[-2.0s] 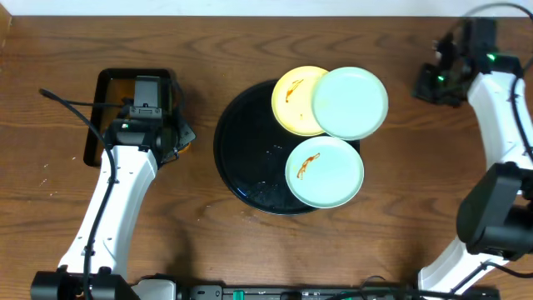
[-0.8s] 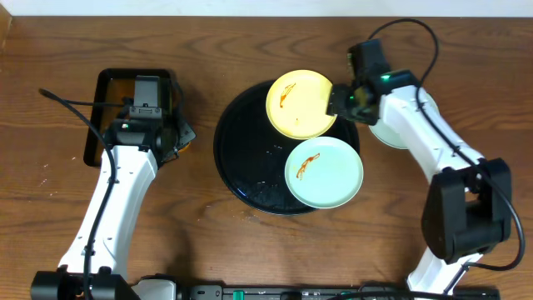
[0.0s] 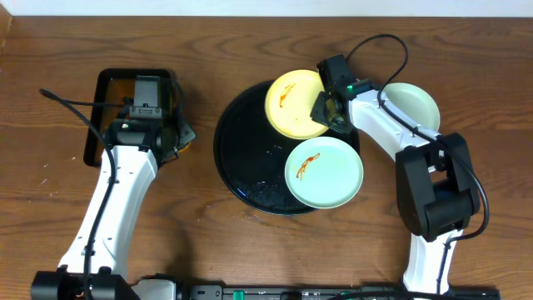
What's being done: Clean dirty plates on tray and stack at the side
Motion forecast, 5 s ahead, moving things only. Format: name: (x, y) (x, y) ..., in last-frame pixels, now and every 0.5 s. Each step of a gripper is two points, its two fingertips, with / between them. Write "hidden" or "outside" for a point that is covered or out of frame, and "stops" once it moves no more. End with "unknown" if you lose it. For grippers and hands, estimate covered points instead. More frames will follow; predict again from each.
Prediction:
yellow plate: (301, 104) (268, 106) (265, 108) (263, 110) stops
pale green plate with sauce: (324, 172) (324, 172) (324, 172) (324, 172) (324, 172) (324, 172) (326, 169) (330, 154) (331, 132) stops
robot's right gripper: (321, 115)/(331, 120) (297, 120)/(297, 120) (290, 144)/(290, 144) (310, 168)/(310, 168) (296, 199)/(296, 199) (303, 198)/(303, 198) (298, 208)/(298, 208) (318, 199)/(318, 199) (332, 160)/(333, 160) (286, 110)/(310, 106) (280, 103)/(301, 98)

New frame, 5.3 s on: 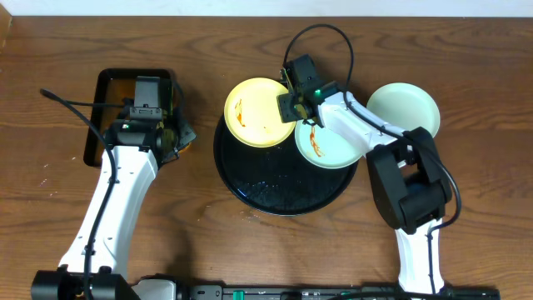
yellow plate: (261, 112) (251, 123) (253, 141) (256, 155) stops
orange sponge: (177, 136) (177, 136) (177, 136) (183, 137) (205, 135) (238, 145) (241, 151) (241, 156) (236, 156) (253, 154) (252, 152)
robot's left gripper: (177, 134)/(178, 133) (177, 134)/(178, 133) (177, 134)/(178, 133) (181, 134)/(182, 133) (207, 135)/(209, 134) (244, 145)/(245, 145) (257, 154)/(258, 153) (244, 159)/(246, 158) (227, 154)/(229, 153) (258, 152)/(259, 152) (252, 151)/(253, 151)
robot's right gripper: (282, 109)/(299, 105) (282, 112)/(282, 112) (289, 133)/(289, 133) (290, 148)/(290, 148) stops

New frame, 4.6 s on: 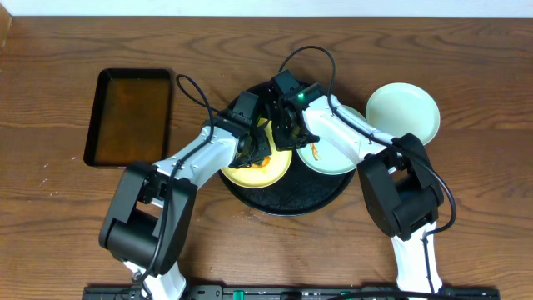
yellow plate: (254, 153) (253, 152) (250, 151) (249, 151) (249, 151) (249, 151) (249, 150) (248, 145) (252, 130) (256, 112) (254, 95)
orange sponge: (257, 153) (245, 149) (230, 142) (234, 146) (243, 164) (224, 154) (165, 125) (136, 124) (135, 127) stops
robot's left gripper: (262, 154)/(263, 154) (238, 147)/(240, 147) (219, 140)/(220, 140) (254, 149)/(255, 149) (251, 169)/(252, 169) (218, 156)/(219, 155) (168, 107)/(169, 106) (127, 126)/(128, 124) (134, 130)/(135, 128) stops
robot's right gripper: (288, 145)/(288, 145) (288, 145)/(288, 145) (284, 146)/(284, 146) (285, 146)/(285, 146) (285, 146)/(285, 146) (285, 146)/(285, 146) (284, 144)/(284, 144) (280, 131)/(280, 131) (283, 119)/(283, 119) (282, 89)/(282, 89) (260, 73)/(260, 73)

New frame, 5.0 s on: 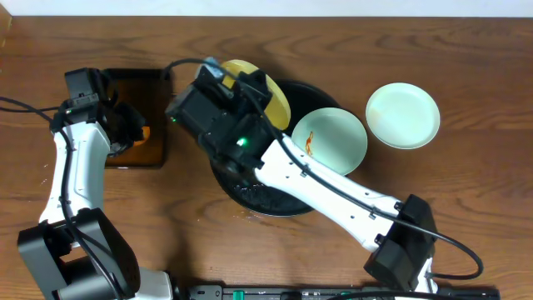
yellow plate: (254, 95) (249, 103) (249, 117) (334, 90) (400, 97) (406, 114) stops
pale green plate with sauce: (329, 142) (329, 142) (329, 142) (329, 142) (329, 142) (329, 142) (329, 142) (329, 142) (322, 143) (296, 137) (285, 137)
orange sponge: (137, 129) (137, 130) (137, 131) (137, 131) (137, 131) (137, 131) (137, 131) (137, 131) (137, 131) (141, 124) (186, 123)
robot's left gripper: (134, 130)/(135, 129) (134, 130)/(135, 129) (135, 132)/(136, 130) (134, 132)/(136, 130) (134, 132)/(136, 130) (134, 132)/(136, 131) (135, 132)/(136, 131) (134, 132)/(136, 131) (135, 132)/(136, 131) (138, 129)/(139, 128) (170, 124)/(171, 123)
robot's right gripper: (260, 73)/(260, 73) (251, 79)/(251, 79) (276, 93)/(276, 93) (375, 76)/(375, 76) (454, 112)/(454, 112) (428, 117)/(441, 129) (364, 127)/(385, 138) (346, 137)/(368, 139) (355, 142)/(355, 142) (331, 131)/(331, 131) (312, 138)/(312, 138)

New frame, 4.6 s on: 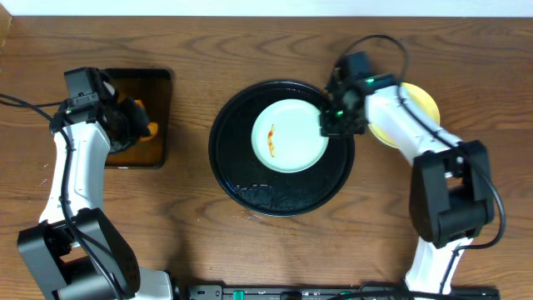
pale green plate with sauce: (290, 136) (284, 137) (279, 138) (279, 138) (279, 138) (279, 138) (279, 138) (276, 138) stops
orange sponge: (142, 122) (197, 123) (244, 126) (266, 133) (279, 136) (280, 133) (282, 130) hidden hidden (281, 142) hidden
robot's left gripper: (143, 125)/(144, 124) (184, 123)/(185, 122) (251, 129)/(252, 129) (280, 128)/(282, 127) (277, 139)/(279, 139) (250, 139)/(251, 139) (284, 117)/(285, 116) (261, 130)/(263, 130) (233, 116)/(234, 116) (282, 145)/(283, 145) (248, 152)/(249, 152)
robot's right gripper: (323, 132)/(323, 132) (313, 137)/(313, 137) (312, 136)/(312, 136) (313, 136)/(313, 136) (313, 136)/(313, 136) (313, 136)/(313, 136) (313, 136)/(313, 136) (313, 135)/(313, 135) (308, 136)/(308, 136) stops

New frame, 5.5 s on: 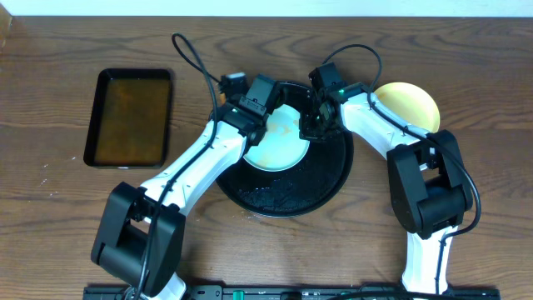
pale green plate with sauce: (273, 137) (273, 136) (273, 136) (275, 137) (281, 131) (281, 107) (280, 126) (279, 153) (278, 157) stops
orange sponge: hidden (281, 127) (270, 127) hidden hidden (133, 129) stops
robot's left gripper: (244, 113)/(246, 113) (282, 130)/(283, 130) (240, 132)/(242, 132) (185, 91)/(187, 90) (125, 114)/(126, 113) (132, 134)/(133, 132) stops
robot's right gripper: (308, 136)/(308, 136) (308, 136)/(308, 136) (305, 136)/(305, 136) (308, 136)/(308, 136) (319, 123)/(319, 123) (307, 90)/(307, 90) (274, 65)/(274, 65) (297, 78)/(297, 78) (324, 118)/(345, 114) (306, 149)/(325, 150) (303, 154)/(303, 154)

